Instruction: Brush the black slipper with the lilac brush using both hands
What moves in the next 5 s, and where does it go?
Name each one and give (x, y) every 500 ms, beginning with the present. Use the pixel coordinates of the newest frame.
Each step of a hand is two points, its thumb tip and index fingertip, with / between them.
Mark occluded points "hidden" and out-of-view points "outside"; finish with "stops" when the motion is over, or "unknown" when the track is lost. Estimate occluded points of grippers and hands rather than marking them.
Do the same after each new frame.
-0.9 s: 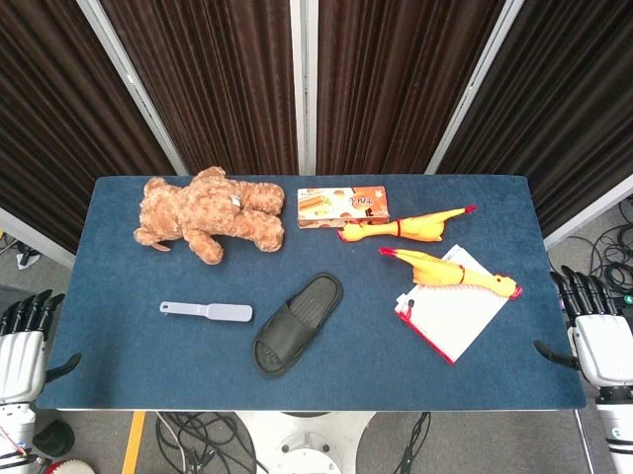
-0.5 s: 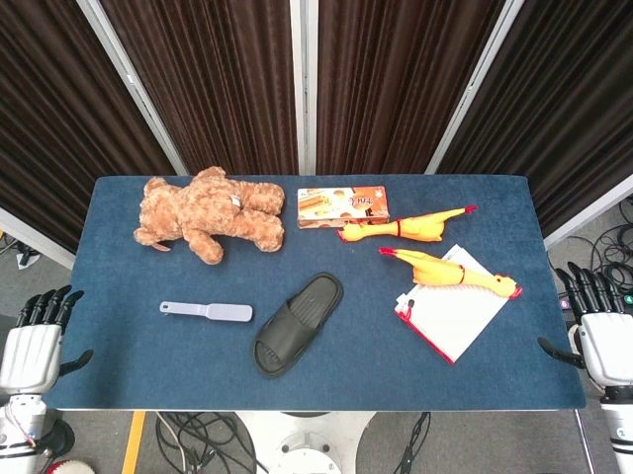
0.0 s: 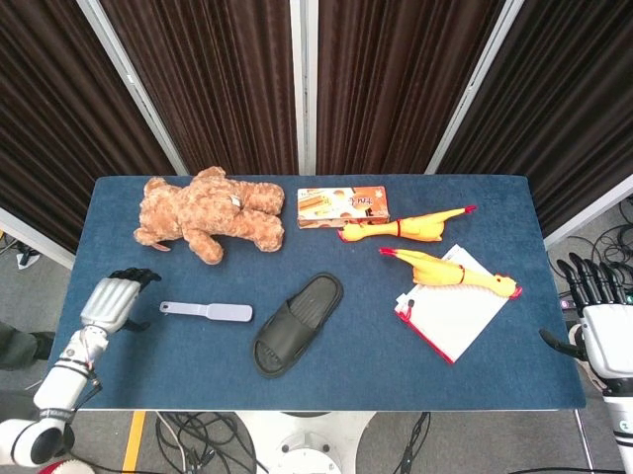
lilac brush: (208, 311) (208, 311) (208, 311) (208, 312) (209, 315) (210, 317) (207, 286) (217, 327) (238, 340) (246, 331) (250, 324)
left robot hand: (148, 325)/(160, 278) (170, 325)/(180, 293) (185, 328)/(194, 301) (193, 332)/(203, 305) (196, 332)/(206, 308) (199, 337)/(204, 310) (205, 300)/(199, 283) (211, 337)/(214, 316) (230, 347)/(237, 329) (236, 340)/(244, 323) (240, 333)/(247, 317)
right robot hand: (541, 332)/(559, 261) (547, 334)/(566, 264) (550, 336)/(570, 266) (551, 338)/(572, 268) (552, 339)/(573, 269) (551, 340)/(574, 270) (538, 337)/(554, 266) (439, 329)/(414, 269) (366, 317)/(324, 272) (342, 315)/(300, 278) (340, 313)/(302, 278)

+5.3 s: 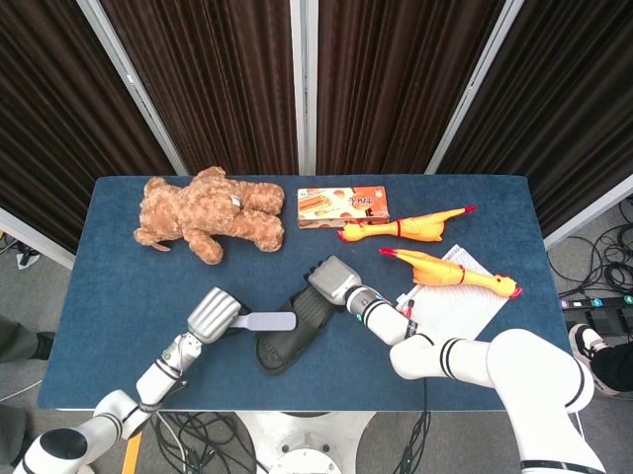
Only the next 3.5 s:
lilac brush: (251, 321) (253, 332) (250, 319) (254, 340) (250, 330) (251, 342) (236, 330) (212, 316)
left robot hand: (242, 329)/(248, 314) (244, 339)/(252, 322) (242, 326)/(248, 310) (244, 346)/(253, 330) (242, 339)/(249, 321) (243, 351)/(251, 333) (227, 339)/(234, 320) (199, 327)/(207, 305)
right robot hand: (341, 311)/(305, 277) (341, 312)/(304, 278) (339, 313)/(303, 279) (338, 313)/(302, 280) (338, 315)/(302, 281) (340, 316)/(302, 281) (353, 313)/(311, 270) (385, 295)/(345, 242)

